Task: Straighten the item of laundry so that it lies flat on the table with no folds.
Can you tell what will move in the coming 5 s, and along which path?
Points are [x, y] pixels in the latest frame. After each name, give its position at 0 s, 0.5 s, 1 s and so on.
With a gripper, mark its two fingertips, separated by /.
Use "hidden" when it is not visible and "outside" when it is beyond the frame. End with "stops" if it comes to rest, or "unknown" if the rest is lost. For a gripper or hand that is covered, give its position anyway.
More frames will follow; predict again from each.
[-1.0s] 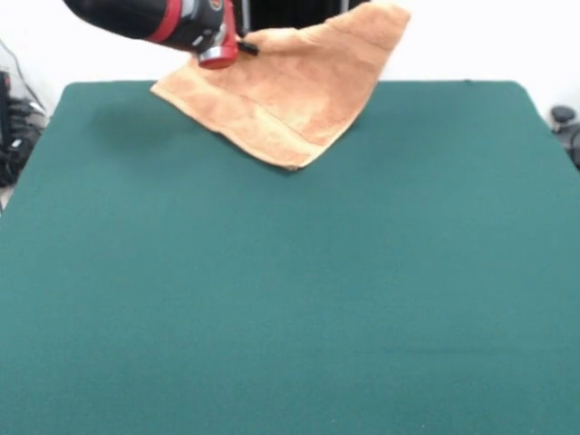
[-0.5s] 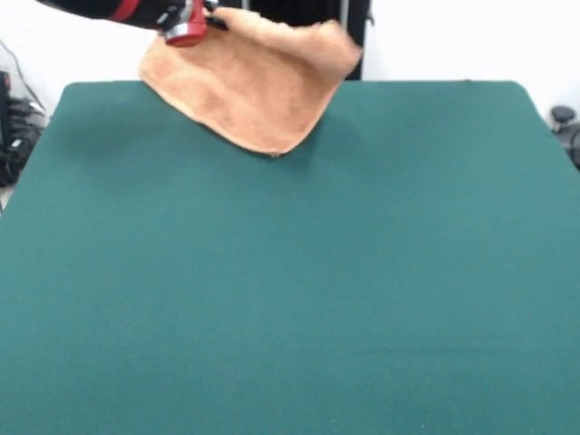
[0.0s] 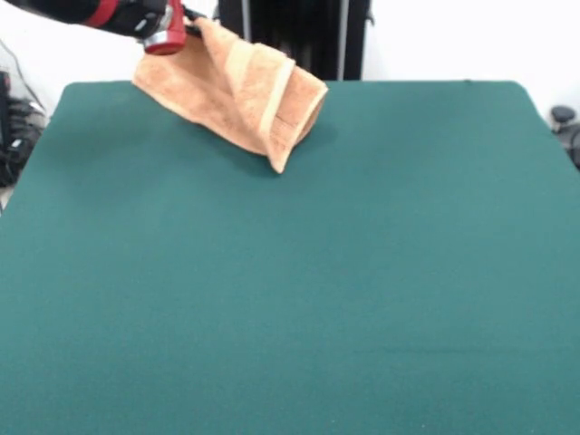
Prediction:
orange towel: [236, 89] [221, 88] [210, 85] [205, 85] [203, 92] [203, 106] [201, 110] [197, 109] [178, 143] [179, 165] [179, 165]
gripper: [204, 31]/[204, 30] [186, 37]/[186, 37] [176, 30]/[176, 30] [171, 30]/[171, 29] [166, 39]/[166, 38] [155, 101]/[155, 100] [159, 99]/[159, 99] [166, 102]/[166, 102] [154, 135]/[153, 135] [158, 165]/[157, 165] [158, 168]/[158, 168]

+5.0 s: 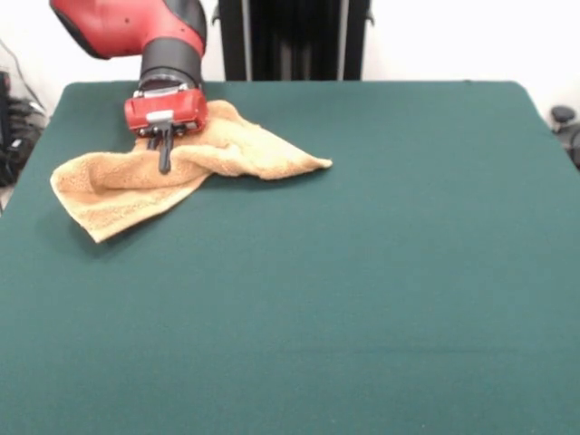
orange towel: [179, 165] [221, 171] [246, 179] [252, 186] [256, 192] [262, 193] [261, 193] [263, 197] stops
gripper: [158, 168]/[158, 168] [204, 173]/[204, 173] [264, 198]/[264, 198] [262, 200]/[262, 200] [258, 207]/[258, 207] [262, 213]/[262, 213] [266, 213]/[266, 213] [263, 217]/[263, 217] [264, 216]/[264, 216] [266, 215]/[266, 215] [288, 203]/[264, 215]

